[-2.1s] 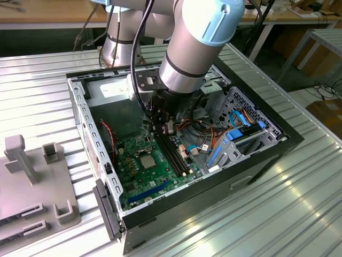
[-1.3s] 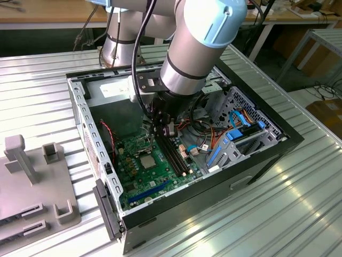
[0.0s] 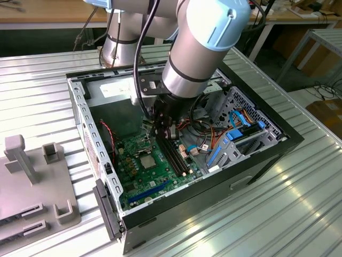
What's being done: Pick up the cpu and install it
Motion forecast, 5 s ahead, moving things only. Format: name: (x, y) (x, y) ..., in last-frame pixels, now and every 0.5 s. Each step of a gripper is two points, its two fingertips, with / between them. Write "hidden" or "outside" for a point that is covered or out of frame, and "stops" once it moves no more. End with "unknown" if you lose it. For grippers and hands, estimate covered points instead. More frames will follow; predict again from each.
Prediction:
metal CPU socket load plate: (144, 147) (145, 150) (146, 154) (147, 158) (148, 162) stops
gripper: (155, 134)/(155, 134) (156, 134)/(156, 135) (156, 135)/(156, 135) (156, 136)/(156, 136) (157, 136)/(157, 136) (157, 136)/(157, 137) (157, 136)/(157, 137) (157, 138)/(157, 138) (155, 141)/(155, 141) stops

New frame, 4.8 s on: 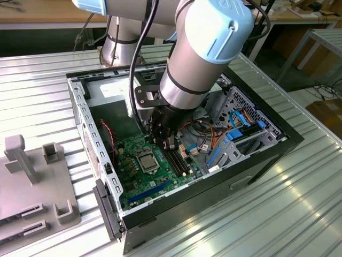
gripper: (153, 142)/(154, 142) (153, 142)/(154, 142) (153, 142)/(154, 142) (160, 139)/(160, 140) (166, 136)/(166, 136) (163, 131)/(163, 132) (160, 127)/(160, 127) (158, 128)/(158, 128) (156, 129)/(156, 129) stops

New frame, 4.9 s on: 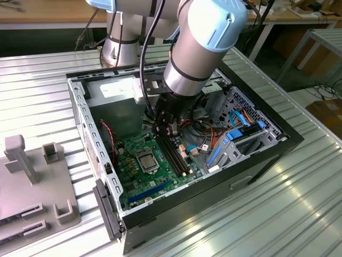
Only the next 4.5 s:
gripper: (156, 131)/(156, 131) (157, 132)/(157, 132) (157, 133)/(157, 133) (157, 133)/(158, 134) (157, 134)/(157, 134) (157, 135)/(157, 136) stops

